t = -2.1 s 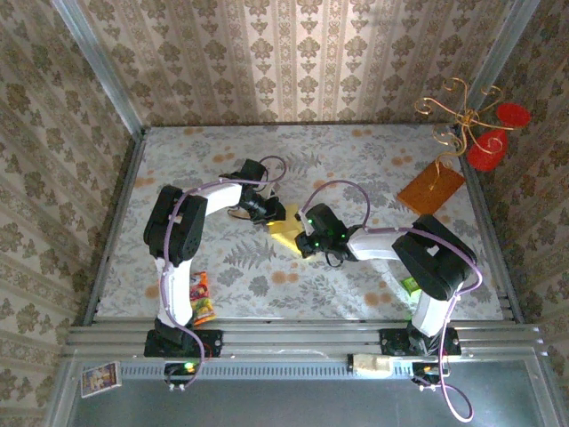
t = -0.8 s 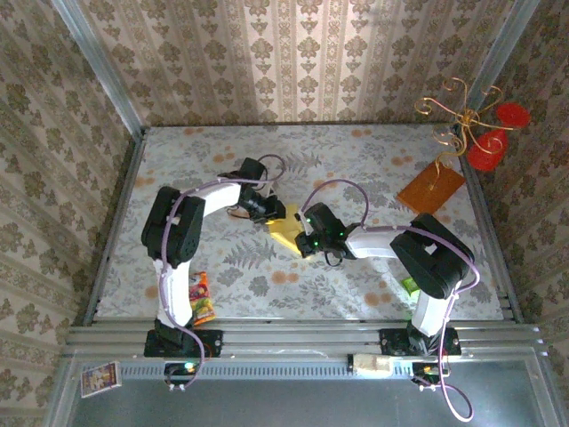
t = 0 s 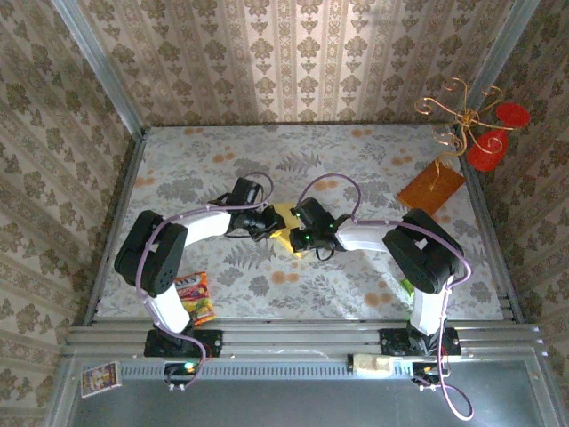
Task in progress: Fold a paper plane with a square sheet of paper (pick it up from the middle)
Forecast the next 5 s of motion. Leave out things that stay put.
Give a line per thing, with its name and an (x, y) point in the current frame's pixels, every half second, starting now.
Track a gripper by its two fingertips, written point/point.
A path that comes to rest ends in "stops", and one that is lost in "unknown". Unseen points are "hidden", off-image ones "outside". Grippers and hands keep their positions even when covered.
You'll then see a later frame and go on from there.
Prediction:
robot's right gripper: (295, 239)/(296, 239) (295, 239)/(296, 239) (295, 239)/(296, 239) (294, 240)/(297, 239) (298, 230)/(306, 229) (290, 245)/(291, 245) (285, 244)/(286, 244) (288, 245)/(288, 245) (288, 246)/(289, 246) (293, 252)/(294, 252) (300, 259)/(301, 259)

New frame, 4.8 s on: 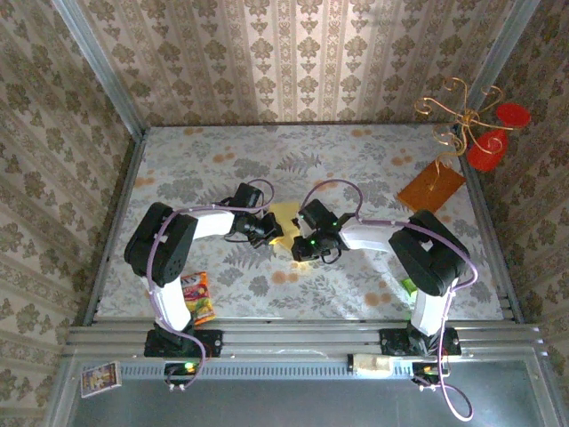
robot's left gripper: (281, 238)/(282, 238) (281, 238)/(282, 238) (282, 238)/(283, 237) (285, 232)/(286, 231) (289, 241)/(289, 241) (278, 233)/(279, 232) (258, 221)/(259, 221) (241, 212)/(248, 208) (242, 220)/(256, 213) (249, 224)/(272, 213) (260, 227)/(277, 216)
robot's right gripper: (296, 256)/(297, 256) (296, 250)/(297, 250) (293, 248)/(294, 248) (295, 250)/(296, 250) (296, 250)/(296, 250) (297, 250)/(297, 250) (297, 250)/(298, 250) (294, 251)/(298, 249) (292, 238)/(302, 237) (292, 233)/(299, 235) (290, 234)/(295, 235)

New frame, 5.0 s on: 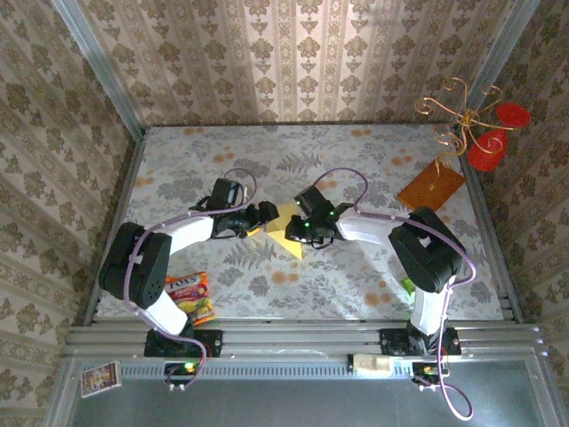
robot's left gripper: (260, 227)/(277, 216) (265, 232)/(276, 223) (271, 237)/(278, 231) (275, 231)/(281, 225) (276, 230)/(281, 224) (277, 229)/(280, 226) (275, 227)/(275, 227) (282, 222)/(282, 222) stops
robot's right gripper: (290, 234)/(295, 235) (294, 238)/(299, 239) (294, 237)/(299, 238) (295, 237)/(300, 238) (295, 237)/(300, 238) (296, 237)/(300, 238) (298, 228)/(310, 228) (292, 243)/(303, 237) stops

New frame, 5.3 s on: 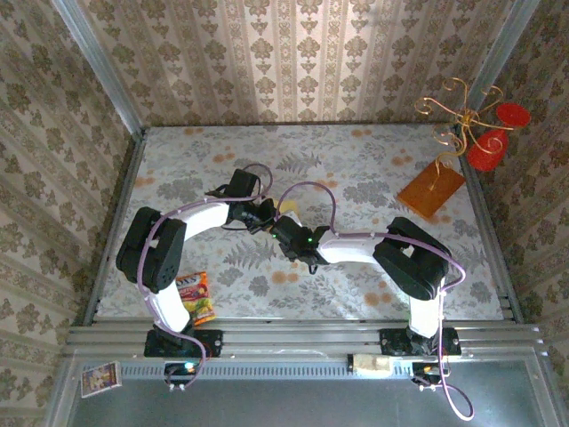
robot's left gripper: (280, 223)/(281, 222) (270, 221)/(275, 218) (257, 213)/(262, 209) (254, 218)/(259, 214) (255, 220)/(260, 216) (270, 225)/(274, 222) (270, 231)/(280, 225) stops

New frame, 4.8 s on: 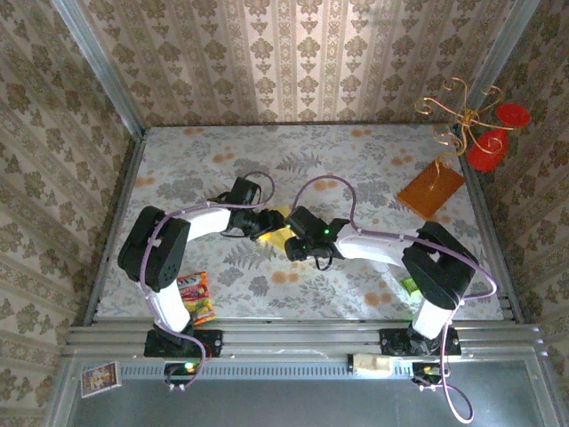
robot's left gripper: (270, 233)/(283, 227) (270, 233)/(283, 227) (270, 233)/(283, 227) (251, 221)/(267, 210) (238, 222)/(254, 210) (247, 222)/(260, 213) (278, 224)/(283, 221) (285, 226)/(288, 224) (289, 225)/(291, 223) (288, 227)/(290, 225) (288, 229)/(289, 228)
robot's right gripper: (293, 248)/(305, 244) (291, 242)/(300, 239) (293, 243)/(297, 241) (294, 244)/(296, 244) (291, 250)/(292, 249) (290, 249)/(290, 249) (295, 247)/(295, 247) stops

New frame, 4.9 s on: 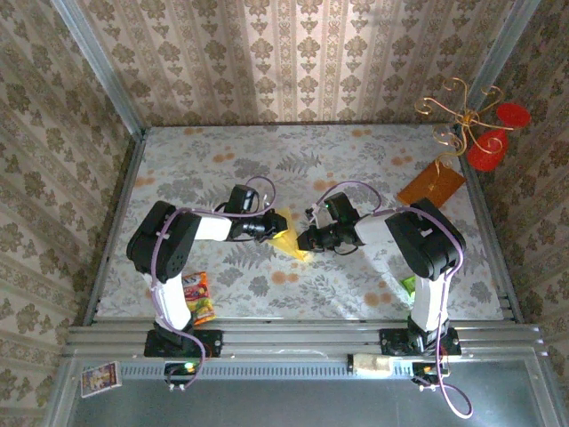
robot's right gripper: (297, 247)/(298, 247) (299, 250)/(304, 251) (302, 256)/(306, 257) (302, 258)/(305, 258) (299, 246)/(307, 246) (295, 244)/(302, 244) (298, 247)/(302, 247) (298, 247)/(302, 247) (299, 247)/(302, 247) (300, 244)/(305, 244) (294, 240)/(295, 240)

